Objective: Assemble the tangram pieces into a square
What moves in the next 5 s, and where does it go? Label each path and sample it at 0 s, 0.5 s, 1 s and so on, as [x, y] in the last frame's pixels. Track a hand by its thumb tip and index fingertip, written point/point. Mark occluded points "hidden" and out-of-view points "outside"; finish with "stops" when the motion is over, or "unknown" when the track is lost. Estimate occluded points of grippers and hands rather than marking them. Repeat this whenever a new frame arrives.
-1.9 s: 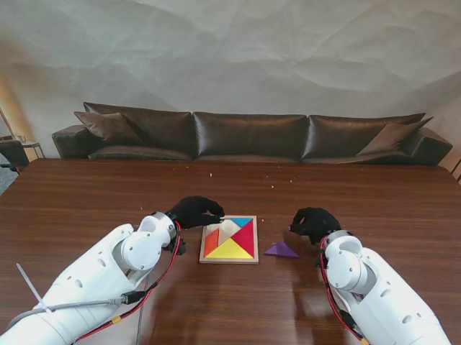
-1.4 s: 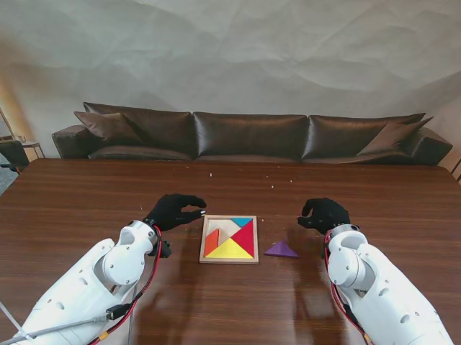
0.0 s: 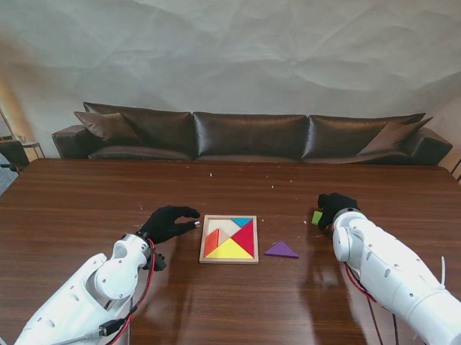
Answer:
green square piece: [321, 219] [321, 218] [321, 217] [321, 218] [318, 219] [316, 217] [315, 214] [314, 212] [293, 209] [265, 209] [239, 217]
left robot hand: [198, 224]/[199, 216] [202, 227]/[204, 220] [202, 227]/[203, 220] [202, 228]/[203, 221] [202, 229]/[201, 224] [203, 229]/[202, 226] [202, 229]/[200, 226] [201, 229]/[199, 226] [200, 228]/[198, 224] stops
right robot hand: [321, 227]/[321, 207] [321, 225]/[320, 208] [320, 224]/[319, 208] [321, 224]/[320, 208] [320, 224]/[317, 209] [319, 222]/[316, 208] [317, 221]/[316, 207] [315, 219]/[317, 205] [293, 214]/[298, 201] [264, 213]/[271, 201] [238, 220]/[245, 208]

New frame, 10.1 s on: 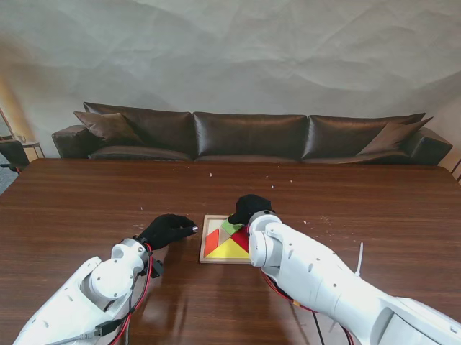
right robot hand: [230, 220]/[238, 211] [230, 219]/[238, 211] [230, 221]/[237, 212] [228, 223]/[236, 214] [228, 217]/[236, 208] [258, 229]/[261, 213] [278, 255]/[278, 231] [281, 259]/[282, 234] stops

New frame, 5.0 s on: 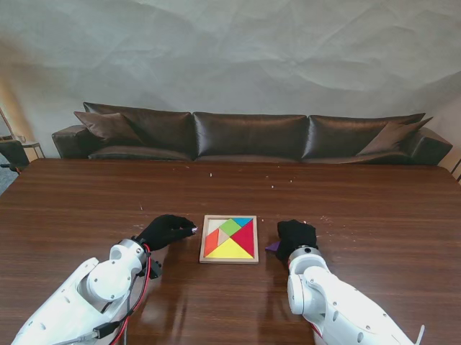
purple triangle piece: [281, 247] [282, 247] [283, 247] hidden hidden hidden hidden hidden hidden hidden [223, 238]
left robot hand: [196, 230]/[194, 226] [196, 230]/[193, 226] [195, 230]/[193, 227] [195, 231]/[193, 227] [195, 231]/[193, 227] [195, 231]/[192, 227] [194, 231]/[192, 228] [193, 231]/[190, 228] [189, 232]/[186, 229] stops
right robot hand: [279, 256]/[280, 237] [278, 256]/[279, 238] [278, 256]/[277, 238] [279, 254]/[276, 238] [279, 257]/[274, 242] [279, 256]/[271, 242] [269, 244]/[253, 231] [247, 243]/[229, 232] [235, 245]/[214, 234] [231, 246]/[206, 236] [232, 249]/[207, 243]

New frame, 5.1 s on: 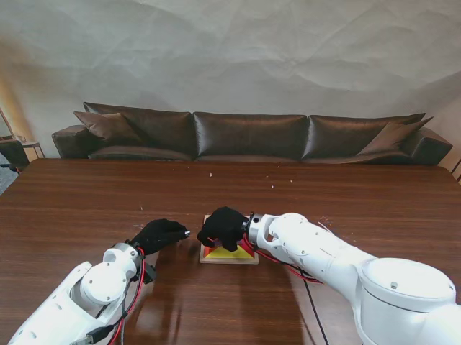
right robot hand: [232, 249]/[207, 244] [233, 247]/[202, 239] [237, 241]/[208, 230] [240, 242]/[217, 232] [246, 246]/[227, 238] [255, 250]/[237, 243] [259, 245]/[240, 236] [255, 244]/[237, 234] [251, 245]/[232, 236] [249, 246]/[229, 237] [245, 247]/[228, 238]

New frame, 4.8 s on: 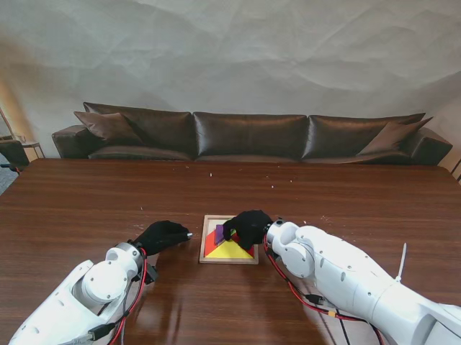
purple triangle piece: [223, 231] [223, 231] [221, 231] [219, 229] [218, 229] [218, 228] [217, 227] [215, 225] [213, 224] stops
right robot hand: [246, 248]/[228, 239] [244, 247]/[228, 238] [246, 244]/[229, 236] [243, 244]/[227, 234] [243, 240]/[225, 228] [242, 241]/[225, 229] [241, 241]/[223, 229] [237, 241]/[220, 227] [236, 240]/[219, 227] stops

